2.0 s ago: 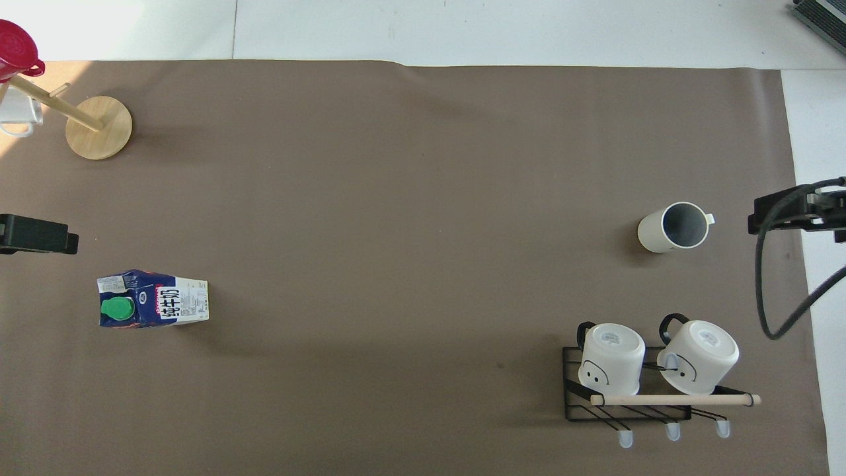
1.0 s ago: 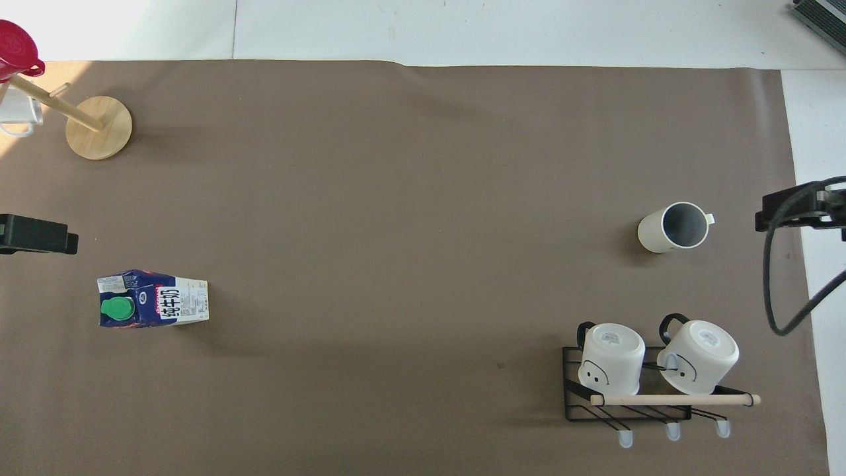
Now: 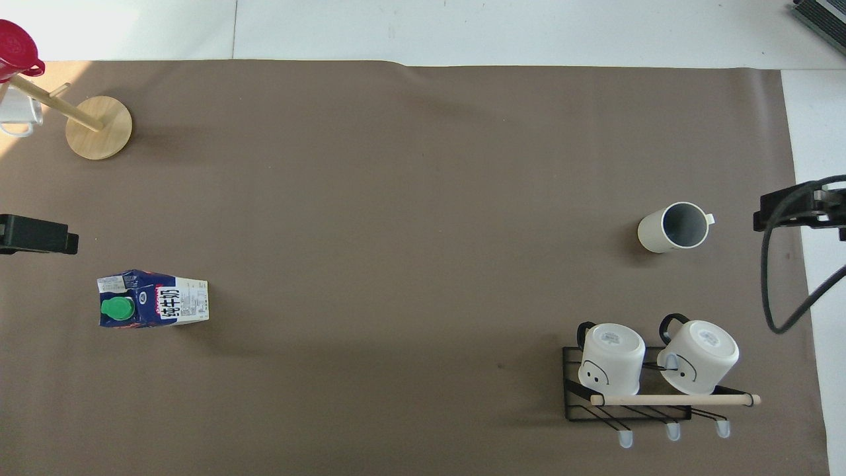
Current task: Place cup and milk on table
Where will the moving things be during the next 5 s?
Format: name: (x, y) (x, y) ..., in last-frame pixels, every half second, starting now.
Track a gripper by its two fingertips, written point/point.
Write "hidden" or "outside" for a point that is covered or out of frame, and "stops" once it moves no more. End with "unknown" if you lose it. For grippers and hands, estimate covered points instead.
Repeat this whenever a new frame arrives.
left gripper: (77, 237)/(77, 253) (77, 238)/(77, 254) (78, 243)/(77, 260) (79, 267)/(78, 284) (77, 279)/(75, 296) stops
right gripper: (755, 213)/(755, 230) (756, 211)/(756, 228) (762, 209)/(762, 226) (763, 207)/(763, 224) (743, 197)/(742, 213) (690, 199)/(689, 216) (657, 205)/(658, 222) (643, 211)/(644, 228) (633, 214)/(635, 231) (638, 219)/(639, 235) (642, 216)/(643, 230)

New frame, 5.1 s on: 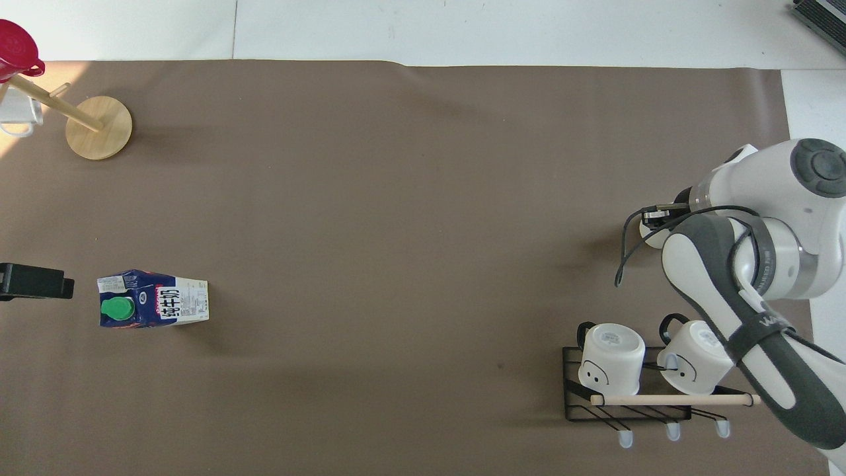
white cup with dark inside: (675, 225) (665, 218) (577, 229) (513, 248) (461, 263) hidden hidden hidden hidden hidden (423, 307)
left gripper: (73, 280)/(71, 297) (104, 282)/(102, 297) (130, 283)/(129, 298) (145, 294)/(144, 310) (159, 297)/(159, 315) (161, 296)/(161, 316) (161, 296)/(161, 315) (157, 296)/(157, 313) (156, 296)/(156, 313) (157, 292)/(157, 310) (162, 279)/(162, 298)
right gripper: (642, 216)/(644, 229) (630, 208)/(632, 221) (539, 220)/(540, 233) (473, 237)/(475, 251) (421, 254)/(423, 267) (395, 279)/(396, 292) (393, 294)/(394, 307) (396, 296)/(397, 310) (397, 295)/(398, 312) (406, 275)/(406, 295) (440, 214)/(436, 230)

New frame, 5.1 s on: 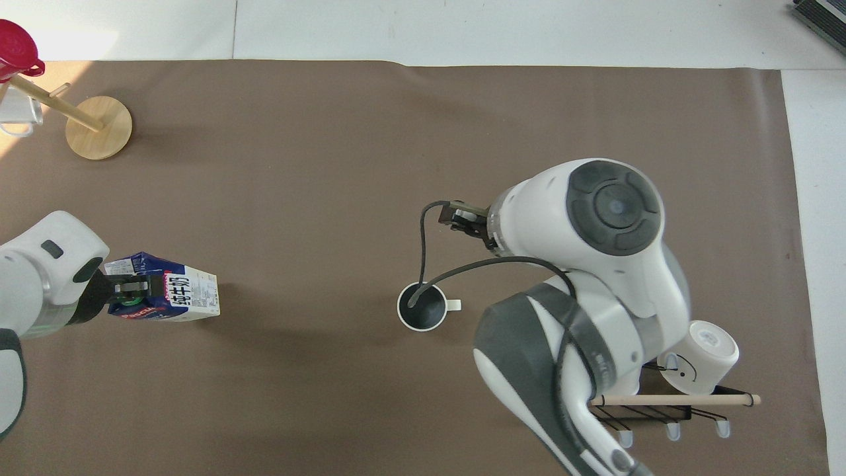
blue milk carton with green cap: (161, 288) (187, 283) (294, 296) (316, 295) (325, 298) (331, 304) stops
left gripper: (163, 278)/(163, 296) (191, 273)/(191, 291) (318, 295)/(318, 313) (341, 289)/(341, 308) (351, 291)/(351, 309) (358, 298)/(358, 316) (362, 301)/(362, 318) (361, 293)/(361, 313) (298, 273)/(298, 293) (170, 253)/(170, 277) (129, 261)/(130, 287)
right gripper: (444, 206)/(440, 222) (518, 181)/(514, 198) (684, 182)/(680, 204) (711, 193)/(707, 219) (717, 195)/(713, 221) stops

